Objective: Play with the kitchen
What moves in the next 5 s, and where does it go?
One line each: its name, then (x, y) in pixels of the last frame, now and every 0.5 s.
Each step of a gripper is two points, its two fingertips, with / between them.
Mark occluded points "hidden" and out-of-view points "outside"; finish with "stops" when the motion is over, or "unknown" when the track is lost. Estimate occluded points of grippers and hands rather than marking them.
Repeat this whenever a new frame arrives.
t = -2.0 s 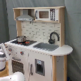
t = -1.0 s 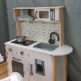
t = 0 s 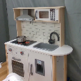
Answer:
gripper: outside/(2, 61) (0, 56)/(3, 63) (2, 58)/(4, 65) (5, 58)/(7, 65) (9, 58)/(9, 65) (12, 58)/(12, 65) (15, 58)/(15, 64) (17, 57)/(17, 64) (18, 57)/(18, 63) (18, 59)/(18, 62) (17, 60)/(17, 60)

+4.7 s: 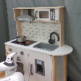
white oven door with window: (18, 69) (17, 69) (16, 70) (15, 70) (14, 70) (13, 71) (12, 71) (10, 71) (10, 71) (10, 71) (11, 71)
gripper: (18, 60)/(18, 60) (17, 60)/(17, 60) (15, 61)/(15, 61) (14, 61)/(14, 61) (13, 61)/(13, 61) (12, 62)/(12, 62) (11, 62)/(11, 62) (9, 62)/(9, 62) (8, 63)/(8, 63) (7, 59)/(7, 66) (5, 54)/(5, 61)

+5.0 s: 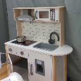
gripper: (5, 54)/(5, 61) (2, 49)/(3, 57) (1, 46)/(2, 53) (1, 43)/(2, 51) (2, 42)/(3, 50) (4, 41)/(5, 49) (7, 42)/(8, 50) (9, 43)/(10, 50) (11, 43)/(12, 49) (11, 43)/(12, 50) (12, 44)/(13, 51)

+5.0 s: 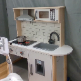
gripper: (12, 44)/(13, 51) (12, 46)/(13, 52) (13, 48)/(14, 54) (15, 50)/(15, 55) (15, 52)/(16, 57) (16, 53)/(18, 58) (18, 55)/(19, 59) (17, 56)/(19, 60) (16, 58)/(18, 61) (15, 59)/(17, 63) (15, 61)/(16, 65)

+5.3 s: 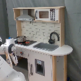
white oven door with window: (11, 71) (10, 71) (8, 71) (5, 71) (4, 70) stops
gripper: (15, 63)/(15, 63) (15, 64)/(15, 64) (12, 65)/(12, 65) (9, 65)/(9, 65) (9, 62)/(9, 67) (9, 61)/(9, 65) (10, 59)/(10, 63) (11, 57)/(10, 61) (11, 55)/(11, 60) (11, 54)/(11, 58) (12, 52)/(11, 56)

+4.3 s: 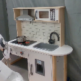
gripper: (11, 54)/(11, 59) (11, 53)/(11, 57) (12, 51)/(11, 55) (11, 48)/(11, 53) (10, 46)/(10, 50) (8, 43)/(8, 48) (4, 39)/(6, 44) (1, 37)/(4, 42) outside/(3, 40) outside/(2, 38) outside/(1, 38)

